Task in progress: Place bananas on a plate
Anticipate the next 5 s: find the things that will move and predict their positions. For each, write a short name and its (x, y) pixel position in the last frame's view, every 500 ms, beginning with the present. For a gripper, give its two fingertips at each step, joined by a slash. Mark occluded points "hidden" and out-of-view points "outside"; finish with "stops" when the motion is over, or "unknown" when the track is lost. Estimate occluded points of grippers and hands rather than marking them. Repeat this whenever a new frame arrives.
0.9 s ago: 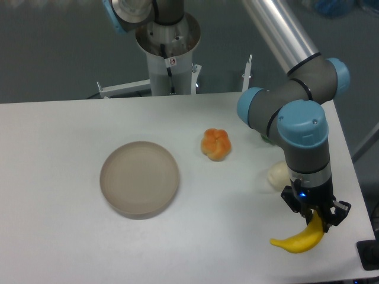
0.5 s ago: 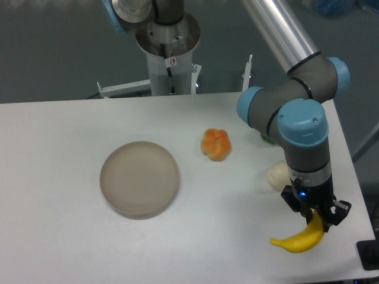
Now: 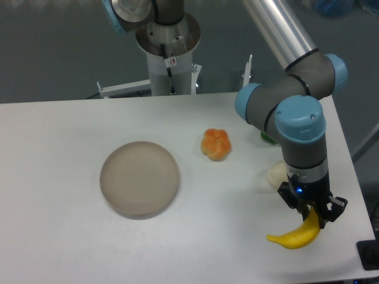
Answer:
yellow banana: (304, 224) (263, 213) (199, 201) (152, 188) (149, 185) (146, 183) (146, 184) stops
gripper: (318, 224)/(308, 221) (295, 213)/(286, 210) (206, 197)/(198, 195) (158, 180)/(151, 178) (157, 177)/(149, 175) (156, 182)/(149, 179) (157, 183)/(149, 180) (157, 184)/(149, 181) (160, 185)/(146, 179) (173, 183)/(143, 174) (201, 192)/(168, 185)

